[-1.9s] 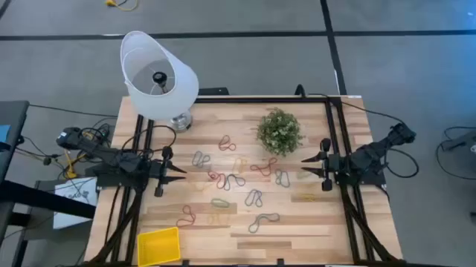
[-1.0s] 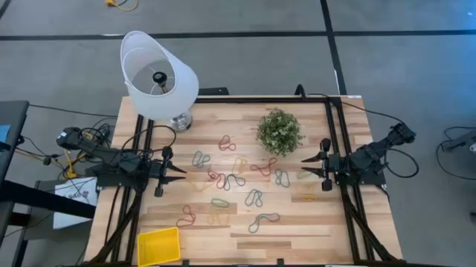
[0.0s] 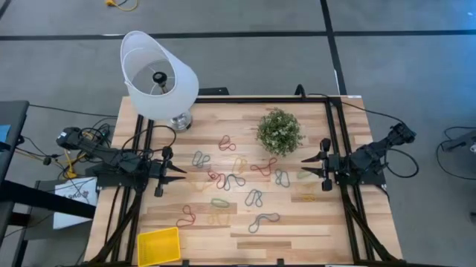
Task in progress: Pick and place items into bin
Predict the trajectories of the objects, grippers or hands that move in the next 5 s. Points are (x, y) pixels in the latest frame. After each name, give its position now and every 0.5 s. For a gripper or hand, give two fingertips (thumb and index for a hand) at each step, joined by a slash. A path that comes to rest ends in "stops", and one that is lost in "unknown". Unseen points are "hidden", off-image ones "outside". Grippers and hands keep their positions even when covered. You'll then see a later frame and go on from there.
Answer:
human hand: outside outside outside outside outside outside outside outside (453, 39)/(441, 38) (437, 81)/(427, 80) outside
robot's left gripper: (187, 174)/(186, 178) (187, 174)/(186, 178) (187, 174)/(186, 178) (187, 177)/(186, 180) (179, 181)/(178, 184) (184, 202)/(183, 206) (192, 214)/(192, 216) (193, 214)/(193, 216) (192, 210)/(190, 216) (196, 208)/(194, 214) (196, 212)/(194, 218)

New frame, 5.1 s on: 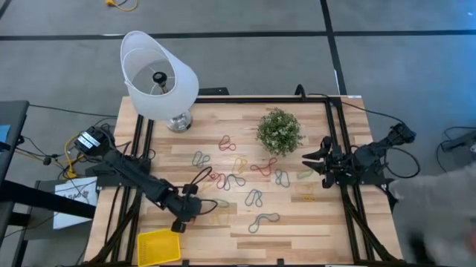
yellow plastic bin: (158, 246) (158, 246) (158, 246) (158, 246) (158, 246) (158, 246) (158, 246) (160, 246) (164, 243) (173, 229) (177, 223)
red rubber band: (187, 217) (187, 217) hidden hidden hidden hidden hidden hidden hidden hidden (177, 223)
robot's left gripper: (195, 213)/(193, 218) (191, 217)/(190, 217) (185, 214)/(185, 214) (160, 237)/(160, 237) (159, 240)/(159, 240) (154, 238)/(155, 243) (165, 235)/(165, 235) (169, 241)/(169, 241) (180, 238)/(180, 238) (182, 208)/(182, 208) (177, 181)/(177, 181)

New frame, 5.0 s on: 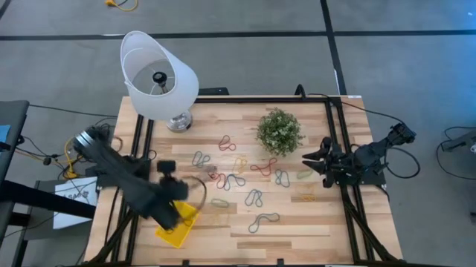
red rubber band: (264, 167) (264, 167) (264, 167) hidden hidden hidden hidden hidden hidden (198, 209) (189, 213)
robot's left gripper: (177, 181)/(177, 181) (169, 146)/(169, 146) (181, 168)/(181, 168) (185, 166)/(185, 168) (184, 164)/(185, 169) stops
robot's right gripper: (302, 161)/(302, 156) (293, 162)/(294, 156) (261, 176)/(262, 171) (253, 173)/(255, 169) (254, 168)/(257, 164) (254, 169)/(256, 166) (250, 177)/(250, 176) (222, 187)/(222, 187) (202, 198)/(202, 198) (193, 204)/(193, 204) (184, 213)/(184, 213)

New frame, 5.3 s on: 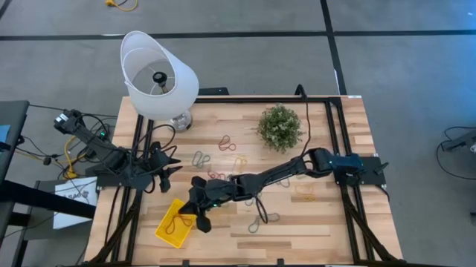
red rubber band: (217, 179) (217, 179) (217, 179) (217, 179) (217, 179) (217, 179) (217, 179) (205, 188) (181, 206) hidden hidden
robot's left gripper: (182, 162)/(183, 166) (182, 162)/(183, 167) (182, 164)/(183, 169) (190, 168)/(191, 172) (212, 172)/(213, 176) (220, 172)/(220, 176) (218, 174)/(219, 177) (211, 182)/(211, 182) (180, 208)/(180, 208) (177, 223)/(177, 223) (174, 225)/(174, 228)
robot's right gripper: (179, 213)/(179, 213) (179, 213)/(179, 211) (183, 217)/(182, 210) (233, 206)/(231, 201) (251, 176)/(250, 169) (244, 175)/(244, 169) (243, 177)/(243, 170) (243, 178)/(243, 172) (235, 182)/(235, 176) (229, 181)/(230, 175) (228, 181)/(228, 175)

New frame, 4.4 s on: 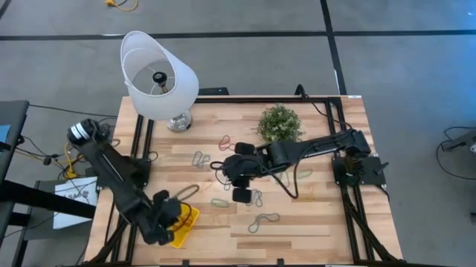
red rubber band: (227, 144) hidden hidden hidden hidden hidden hidden hidden (181, 219) (173, 222) (176, 219)
robot's left gripper: (178, 222)/(178, 222) (174, 225)/(175, 228) (173, 224)/(173, 229) (162, 180)/(163, 185) (163, 178)/(164, 183) (163, 179)/(164, 184) (163, 179)/(164, 184) (164, 177)/(165, 182) stops
robot's right gripper: (229, 180)/(229, 175) (228, 181)/(229, 176) (225, 162)/(226, 157) (216, 147)/(217, 143) (221, 148)/(222, 145) (221, 150)/(223, 146) (221, 151)/(221, 150) (198, 182)/(198, 182) (179, 228)/(179, 228) (168, 223)/(168, 223) (173, 218)/(172, 212)

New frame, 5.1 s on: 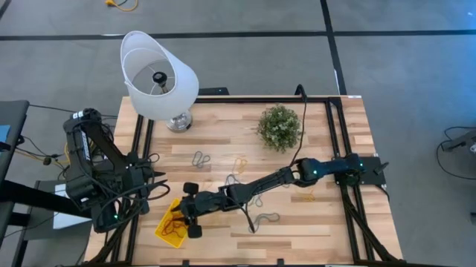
robot's left gripper: (166, 174)/(167, 179) (166, 174)/(167, 179) (166, 172)/(168, 177) (167, 166)/(169, 171) (171, 169)/(173, 174) (184, 172)/(186, 175) (199, 183)/(200, 188) (203, 187)/(204, 195) (201, 185)/(201, 188) (202, 187)/(202, 187) (193, 209)/(193, 209)
robot's right gripper: (172, 220)/(171, 212) (174, 225)/(172, 214) (206, 210)/(205, 201) (242, 171)/(242, 163) (270, 177)/(269, 169) (277, 191)/(277, 185) stops

